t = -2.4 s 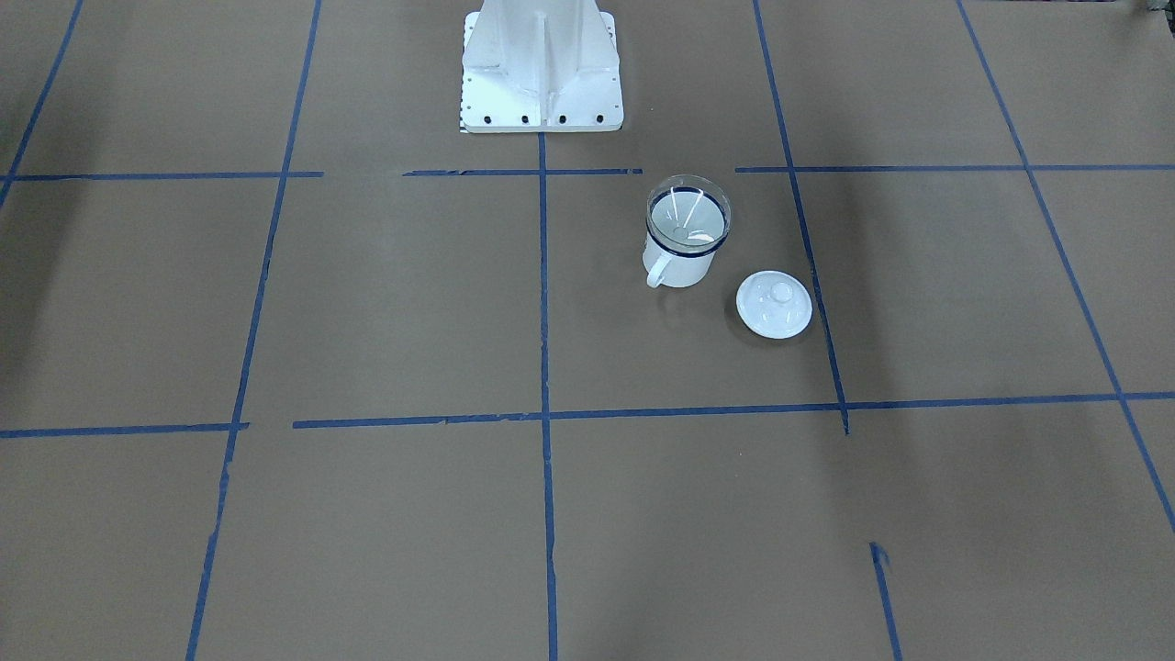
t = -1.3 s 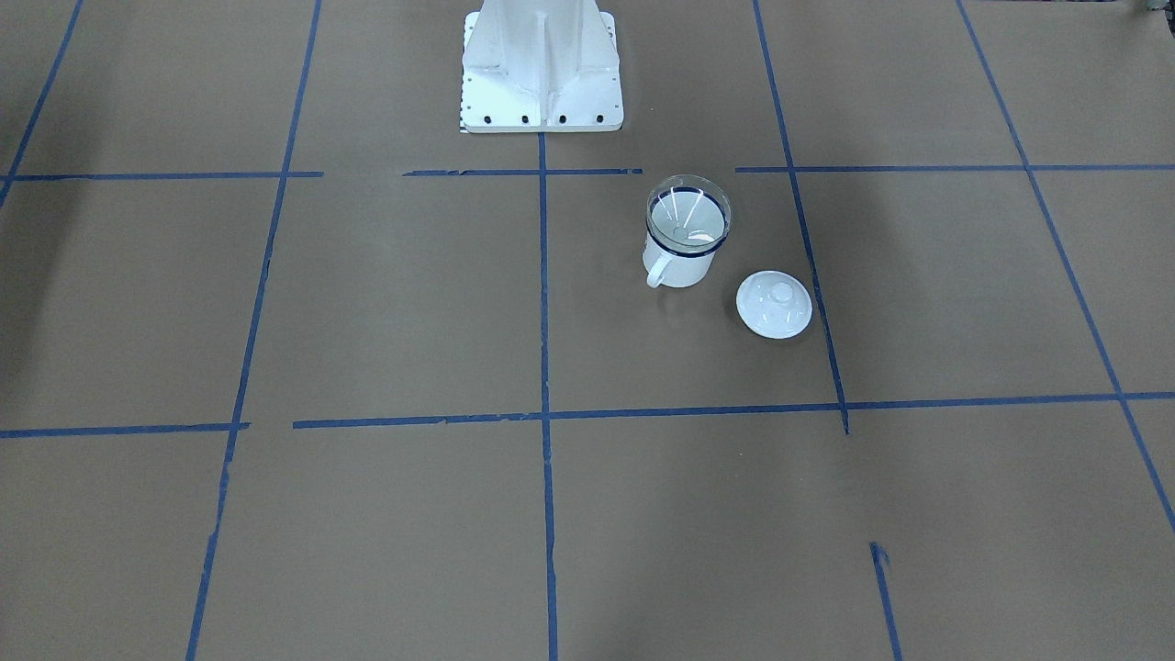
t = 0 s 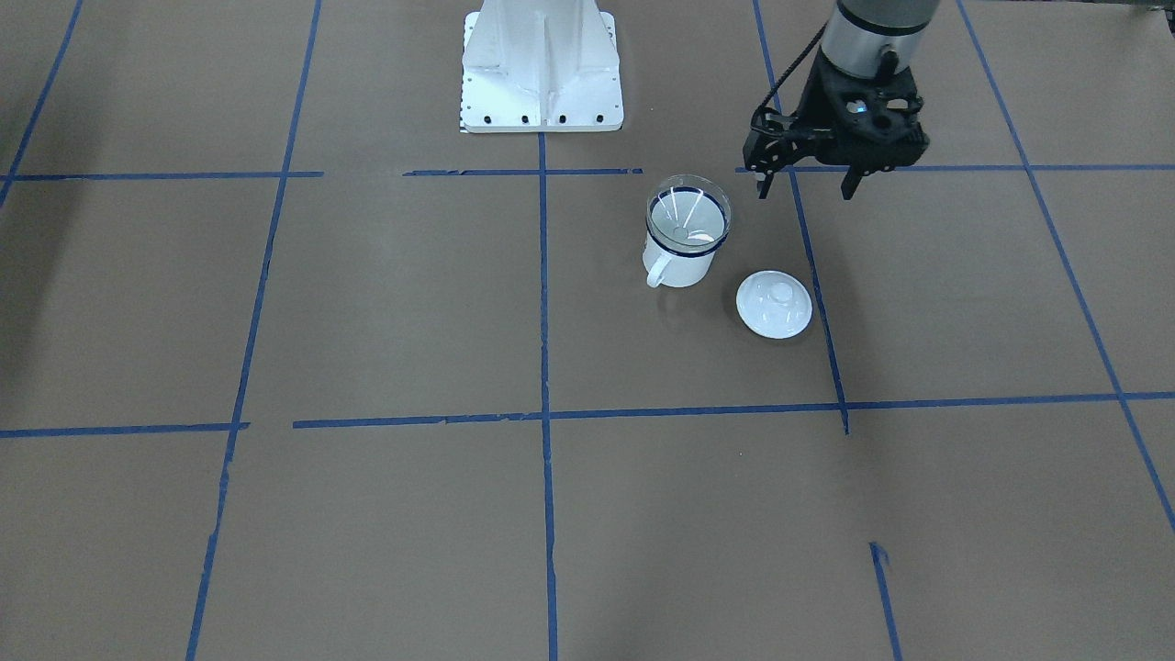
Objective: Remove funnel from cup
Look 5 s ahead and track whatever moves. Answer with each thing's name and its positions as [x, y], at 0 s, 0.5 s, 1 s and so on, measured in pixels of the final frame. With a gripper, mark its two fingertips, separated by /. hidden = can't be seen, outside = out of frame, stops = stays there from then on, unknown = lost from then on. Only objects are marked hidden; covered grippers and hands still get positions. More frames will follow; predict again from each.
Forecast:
clear plastic funnel: [688, 217] [688, 217] [689, 217] [691, 218] [694, 218] [690, 202] [726, 195] [776, 251] [828, 315] [837, 372] [822, 426]
robot's left gripper: [843, 199]/[766, 197] [751, 217]/[682, 219] [705, 213]/[644, 215] [678, 217]/[638, 218] [660, 219]/[650, 219] [650, 204]/[647, 204] [675, 190]/[672, 189] [742, 189]/[739, 188] [798, 289]/[795, 290] [845, 424]/[844, 425] [837, 486]/[836, 487]

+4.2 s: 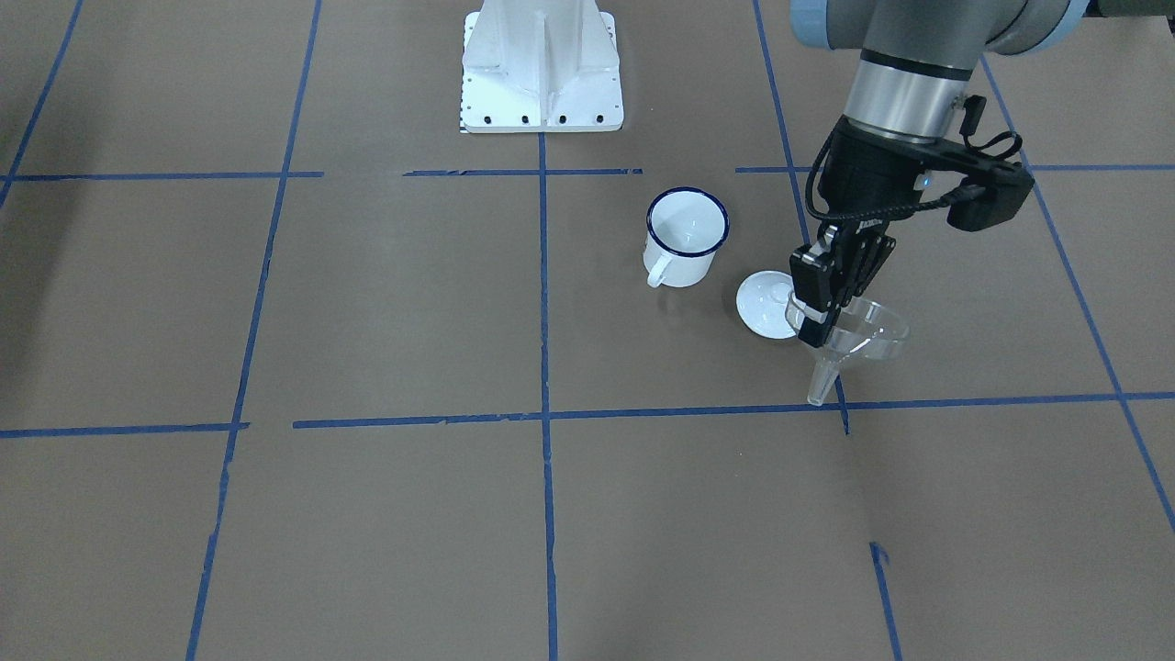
clear plastic funnel: [846, 338] [832, 391] [817, 445] [810, 472] [810, 472] [795, 469] stops
robot's left gripper: [813, 342]/[811, 343] [857, 462]/[857, 464] [821, 484]/[821, 485] [805, 480]/[804, 481] [806, 481]/[805, 483] [806, 482]/[805, 485] [802, 461]/[794, 482] [793, 446]/[770, 470] [812, 385]/[774, 400] [829, 331]/[775, 342] [848, 329]/[785, 334]

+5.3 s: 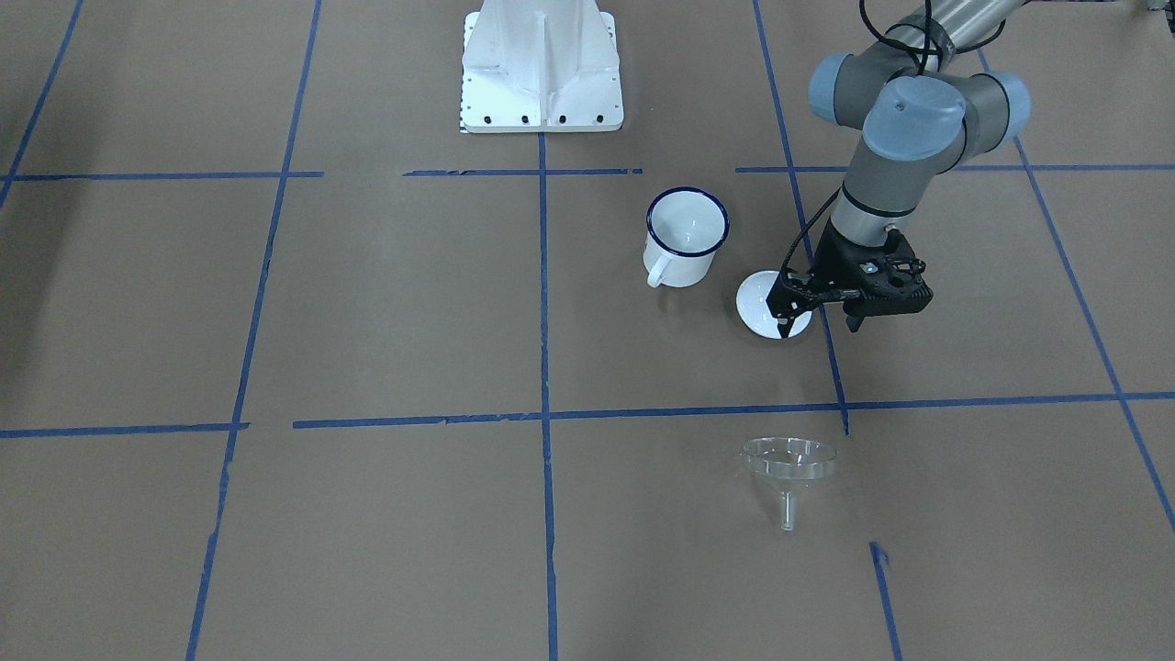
white round lid: [773, 305] [773, 305] [773, 305] [773, 305] [773, 305] [774, 305] [774, 290] [771, 257] [768, 223] [741, 213] [701, 215]
robot's left gripper: [848, 329]/[784, 334] [822, 314]/[760, 317] [816, 308]/[761, 312] [804, 306]/[763, 308] [804, 301]/[766, 303] [801, 298]/[768, 300] [794, 298]/[770, 299] [797, 262]/[773, 263] [817, 217]/[789, 218] [743, 200]/[718, 204] [721, 207]/[697, 211]

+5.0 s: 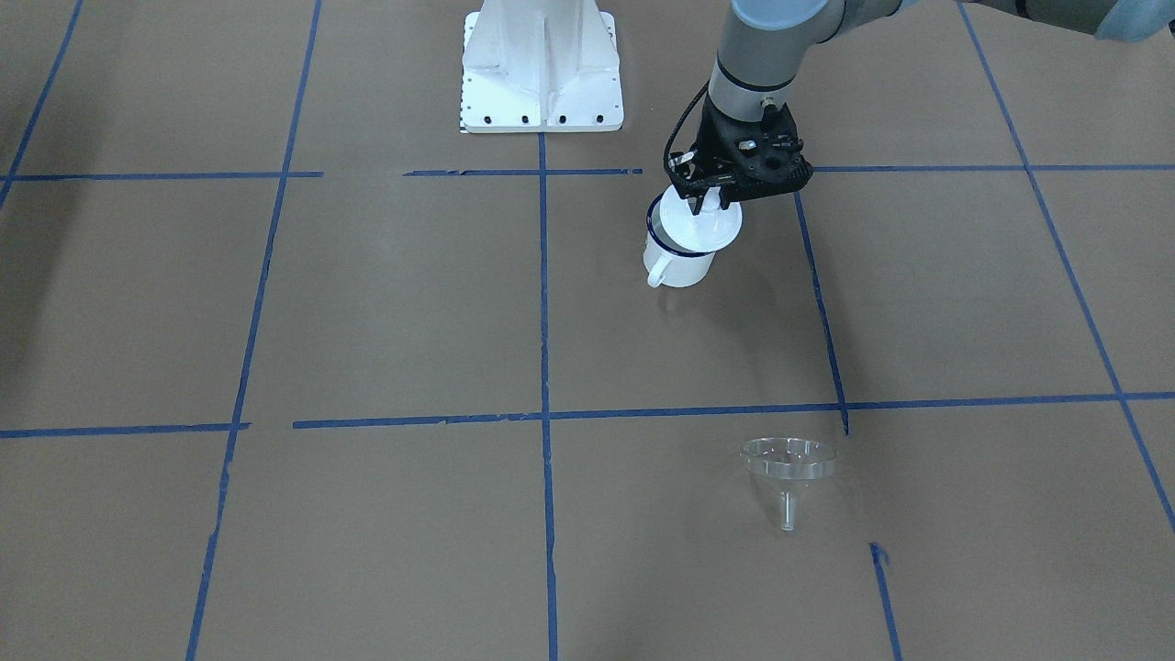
robot's left gripper: [721, 207]/[696, 211] [716, 209]/[692, 213] [713, 207]/[689, 211] [727, 205]/[671, 213] [732, 202]/[667, 211] [775, 234]/[704, 235] [956, 299]/[870, 293] outside/[1128, 324] outside outside outside

